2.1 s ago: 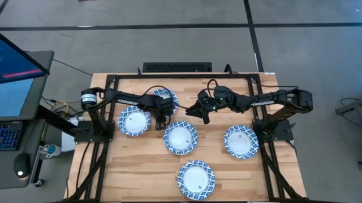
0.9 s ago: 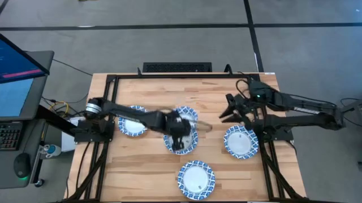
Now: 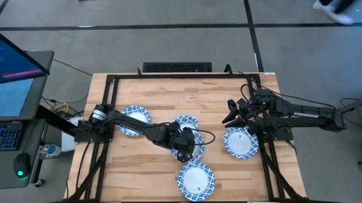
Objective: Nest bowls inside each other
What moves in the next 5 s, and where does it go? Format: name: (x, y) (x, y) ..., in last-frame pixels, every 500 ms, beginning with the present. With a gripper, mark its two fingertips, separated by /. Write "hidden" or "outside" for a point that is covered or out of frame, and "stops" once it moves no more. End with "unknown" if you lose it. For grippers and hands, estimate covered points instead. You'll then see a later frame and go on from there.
blue patterned paper bowl: (184, 129) (186, 142) stops
robot's left gripper: (187, 143)/(187, 143) (186, 155)/(186, 155) (192, 152)/(193, 154) (195, 150)/(197, 154) (201, 120)/(203, 125) (195, 106)/(198, 111) (173, 104)/(176, 109) (153, 105)/(156, 110) (155, 118)/(157, 123) (157, 121)/(157, 126) (158, 116)/(158, 121)
robot's right gripper: (225, 126)/(222, 122) (225, 126)/(222, 122) (225, 127)/(222, 122) (225, 127)/(222, 123) (233, 130)/(230, 126) (233, 128)/(229, 126) (233, 129)/(230, 127) (233, 134)/(230, 130) (234, 135)/(231, 132) (236, 139)/(235, 135) (240, 136)/(239, 132)

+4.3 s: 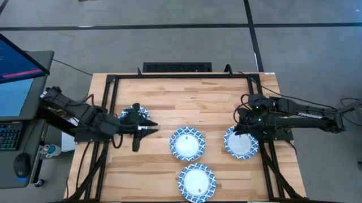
black computer mouse: (22, 165) (19, 166) (16, 167) stops
robot's left gripper: (159, 124)/(159, 129) (157, 117)/(158, 122) (158, 116)/(158, 121) (158, 119)/(158, 123) (158, 119)/(157, 124) stops
robot's right gripper: (235, 135)/(233, 131) (240, 141)/(238, 137) (237, 137)/(236, 132) (235, 133)/(234, 129) (234, 132)/(232, 125) (229, 132)/(227, 125) (229, 132)/(227, 126) (229, 135)/(227, 128) (230, 133)/(228, 127) (232, 135)/(230, 129) (231, 134)/(230, 130)

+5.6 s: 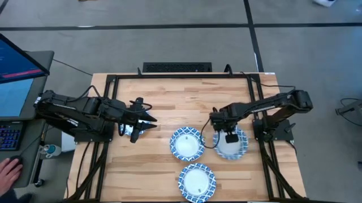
blue patterned paper bowl: (231, 143) (216, 135) (199, 137) (189, 141) (190, 144) stops
robot's left gripper: (157, 121)/(157, 126) (156, 122)/(156, 126) (142, 110)/(142, 114) (136, 108)/(137, 113) (136, 108)/(136, 113) (136, 108)/(137, 112) (137, 113)/(139, 116) (138, 125)/(141, 128) (140, 125)/(142, 128) (142, 129)/(144, 132) (147, 126)/(149, 129)
robot's right gripper: (226, 130)/(225, 129) (218, 119)/(218, 118) (196, 124)/(196, 124) (188, 128)/(188, 127) (190, 132)/(189, 129) (188, 131)/(187, 125) (179, 112)/(178, 107) (194, 99)/(193, 94) (198, 95)/(198, 90) (199, 95)/(198, 90) (201, 97)/(201, 92)

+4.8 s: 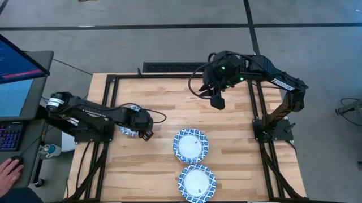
blue patterned paper bowl: (134, 121) (135, 121) (136, 121) (137, 121) (141, 122) (146, 123) (151, 122) stops
robot's left gripper: (143, 126)/(146, 129) (146, 125)/(149, 127) (144, 128)/(147, 130) (149, 128)/(151, 130) (150, 127)/(153, 130) (155, 132)/(157, 135) (158, 131)/(160, 133) (160, 127)/(162, 130) (160, 132)/(162, 134) stops
robot's right gripper: (200, 96)/(200, 91) (202, 97)/(201, 92) (202, 97)/(202, 92) (202, 97)/(202, 92) (202, 97)/(202, 92) (204, 97)/(204, 92) (204, 94)/(204, 89) (206, 93)/(205, 88) (215, 91)/(214, 86) stops

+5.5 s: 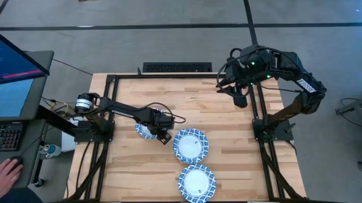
blue patterned paper bowl: (191, 146) (191, 146) (191, 146) (191, 146) (197, 147) (204, 149) (204, 149) (204, 149) (202, 146) (198, 141) (197, 140)
blue patterned paper bowl: (191, 147) (191, 147) (191, 147) (191, 147) (197, 148) (204, 149) (204, 149) (204, 149) (202, 147) (198, 141) (197, 141)
blue patterned paper bowl: (191, 145) (191, 145) (191, 145) (191, 145) (197, 147) (204, 149) (204, 149) (204, 149) (202, 146) (198, 140) (197, 139)
blue patterned paper bowl: (151, 123) (152, 123) (162, 123) (171, 125) (179, 127) (186, 129) (198, 132) (207, 136) (204, 141) (198, 139) (197, 138)
robot's left gripper: (158, 133)/(162, 137) (159, 133)/(160, 134) (171, 127)/(171, 127) (179, 130)/(179, 130) (187, 144)/(187, 144) (190, 140)/(190, 140) (198, 144)/(198, 144) (203, 148)/(203, 148) (199, 151)/(199, 151) (197, 148)/(198, 151) (203, 142)/(205, 146)
robot's right gripper: (217, 92)/(216, 87) (218, 93)/(217, 87) (236, 94)/(235, 88) (241, 114)/(239, 109) (247, 114)/(245, 109) (247, 114)/(245, 109) (247, 114)/(245, 109) stops

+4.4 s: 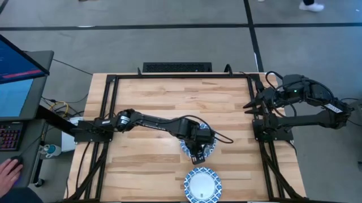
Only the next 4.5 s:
robot's left gripper: (198, 150)/(198, 151) (198, 142)/(200, 146) (208, 134)/(210, 138) (193, 105)/(195, 110) (180, 98)/(182, 104) (175, 101)/(176, 107) (180, 99)/(181, 104) (183, 99)/(185, 104) stops
robot's right gripper: (244, 113)/(242, 108) (244, 114)/(243, 109) (247, 118)/(245, 113) (242, 132)/(241, 128) (225, 150)/(223, 146) (220, 164)/(219, 160) (217, 166)/(217, 162) (212, 171)/(212, 167) (210, 174)/(210, 170) (209, 174)/(209, 169)

